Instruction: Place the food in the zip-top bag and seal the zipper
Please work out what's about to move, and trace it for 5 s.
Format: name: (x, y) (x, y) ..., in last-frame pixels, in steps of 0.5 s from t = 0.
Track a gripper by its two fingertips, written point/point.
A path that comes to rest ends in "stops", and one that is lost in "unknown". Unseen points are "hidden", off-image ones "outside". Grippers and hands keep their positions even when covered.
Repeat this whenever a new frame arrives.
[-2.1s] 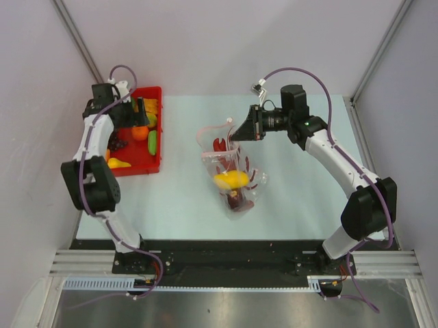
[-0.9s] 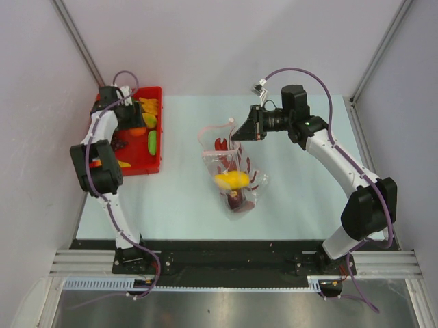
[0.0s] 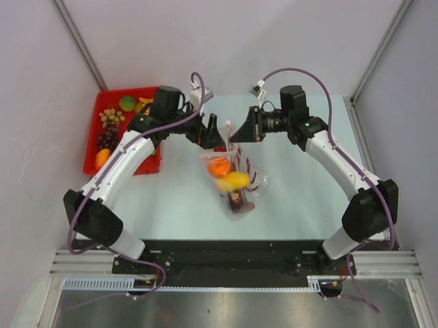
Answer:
green gourd: (153, 142) (153, 142) (153, 142) (152, 133) (186, 86) (225, 140) (235, 165) (241, 168) stops
robot's left gripper: (209, 132)/(223, 142) (140, 123)/(160, 120) (143, 148)/(155, 144) (142, 142)/(151, 140) (187, 95)/(195, 99) (217, 147)/(224, 151) (208, 153)/(218, 164) (163, 122)/(183, 128) (112, 136)/(132, 130) (105, 160)/(126, 154) (111, 168)/(128, 162)

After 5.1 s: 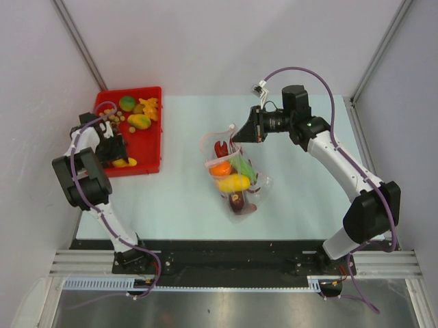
clear zip-top bag with pink zipper: (233, 172) (233, 172) (233, 172) (233, 172) (232, 172) (230, 171) (229, 172) (236, 178) (247, 184) stops
round orange: (220, 169) (220, 169) (220, 170) (218, 170) (217, 171) (216, 169) (217, 172) (225, 178) (234, 182) (236, 184) (237, 184)
green gourd: (243, 168) (243, 168) (243, 168) (242, 168) (242, 169) (242, 168) (245, 170) (252, 180) (266, 197) (265, 210) (265, 212)
yellow pear: (123, 162) (125, 159) (142, 118) (205, 125) (222, 149) (220, 149) (220, 152) (231, 161) (253, 178) (263, 190) (263, 192)
long yellow fruit: (233, 183) (233, 183) (233, 183) (232, 183) (231, 183) (230, 182) (233, 184) (238, 192) (245, 199) (246, 202) (246, 202)
dark purple fruit: (236, 202) (236, 202) (236, 202) (236, 202) (236, 202) (235, 200) (235, 201) (240, 209) (243, 216) stops
red toy lobster: (233, 164) (233, 164) (233, 164) (231, 165) (231, 166) (231, 165) (232, 167) (239, 172) (251, 176) (255, 177) (257, 178)
robot's left gripper: (111, 168)/(128, 162) (118, 161)/(130, 158) (128, 122)/(141, 120) (199, 125)/(209, 134) (206, 135)/(220, 150) (201, 124)/(215, 136) (225, 135)/(225, 135) (234, 146)/(234, 146) (250, 149)/(250, 149) (255, 150)/(255, 150) (258, 146)/(255, 156)
robot's right gripper: (232, 140)/(232, 140) (232, 140)/(232, 140) (231, 140)/(231, 140) (229, 141)/(229, 141) (228, 141)/(228, 141) (228, 141)/(228, 141) (219, 151)/(222, 146) (251, 163)/(258, 141) (263, 163)/(269, 145) (263, 155)/(265, 146) (265, 152)/(265, 152)

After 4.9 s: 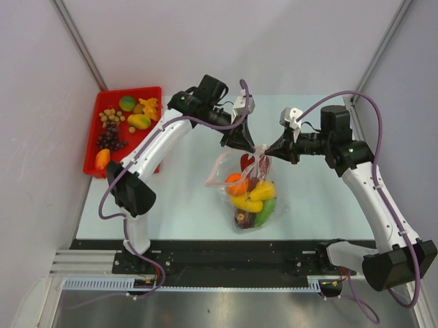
clear zip-top bag with pink zipper: (248, 187) (250, 187) (251, 187) (254, 186) (259, 184) (259, 186) (262, 185) (263, 175) (248, 158) (234, 156) (234, 174)
round orange: (237, 184) (237, 184) (238, 184) (241, 181) (244, 179) (247, 181) (248, 180) (251, 172) (238, 158) (225, 164) (227, 183)
green gourd: (265, 212) (266, 213) (267, 211) (268, 211) (270, 210) (270, 209) (271, 209) (272, 201) (259, 187) hidden hidden
yellow pear: (263, 191) (263, 193) (264, 192) (266, 191) (268, 191) (271, 193) (272, 193) (275, 185) (260, 169) (247, 164) (248, 174)
long yellow fruit: (246, 202) (246, 203) (248, 202) (249, 201) (251, 199) (252, 199) (253, 199) (256, 191) (241, 172) (228, 162) (224, 170)
dark purple fruit: (244, 218) (245, 218) (246, 217) (248, 214) (249, 212) (249, 211) (249, 210) (250, 200) (238, 185) hidden hidden
red toy lobster: (256, 178) (258, 178) (259, 178) (262, 177) (267, 176) (270, 178) (273, 177) (276, 169) (260, 154) (243, 154) (244, 174)
robot's left gripper: (256, 151)/(256, 151) (259, 129)/(259, 145) (272, 138)/(272, 148) (270, 147)/(270, 148) (259, 146)/(259, 147) (266, 153)/(266, 154) (255, 157)/(255, 157) (220, 151)/(220, 152) (206, 112)/(206, 113) (195, 142)/(196, 143) (200, 196)/(200, 197)
robot's right gripper: (265, 152)/(265, 152) (267, 151)/(267, 151) (268, 151)/(268, 151) (271, 150)/(271, 150) (277, 149)/(277, 148) (268, 159)/(271, 146) (273, 153)/(273, 153) (284, 144)/(284, 144) (268, 121)/(268, 121) (247, 146)/(247, 146) (258, 195)/(258, 193)

